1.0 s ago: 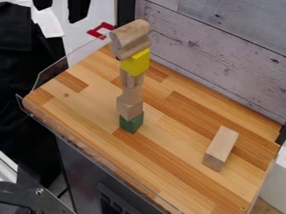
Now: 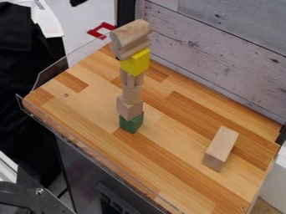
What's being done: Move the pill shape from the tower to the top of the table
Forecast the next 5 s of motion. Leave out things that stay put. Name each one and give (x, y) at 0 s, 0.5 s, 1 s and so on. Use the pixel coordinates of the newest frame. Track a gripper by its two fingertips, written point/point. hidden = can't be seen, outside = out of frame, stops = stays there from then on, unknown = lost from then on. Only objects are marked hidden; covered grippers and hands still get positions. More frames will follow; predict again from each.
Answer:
pill-shaped wooden block: (131, 39) (131, 39) (131, 39) (131, 39) (131, 39) (130, 39) (128, 38) (107, 14) (91, 16) (83, 55) (78, 82)
black gripper: (45, 0)/(79, 4) (73, 0)/(105, 8) (101, 4)/(133, 20) (104, 14)/(137, 30) (105, 23)/(137, 39) (106, 28)/(134, 42) (108, 30)/(130, 40) outside outside outside (65, 76)/(80, 83)

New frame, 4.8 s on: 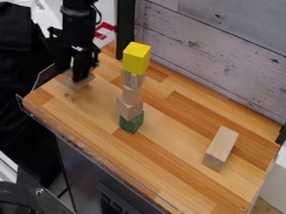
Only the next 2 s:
pill-shaped wooden block: (78, 79) (78, 86) (79, 84) stops
black gripper: (66, 72)/(80, 80) (63, 81)/(79, 87) (61, 63)/(82, 70) (53, 27)/(82, 34) (48, 7)/(81, 17)

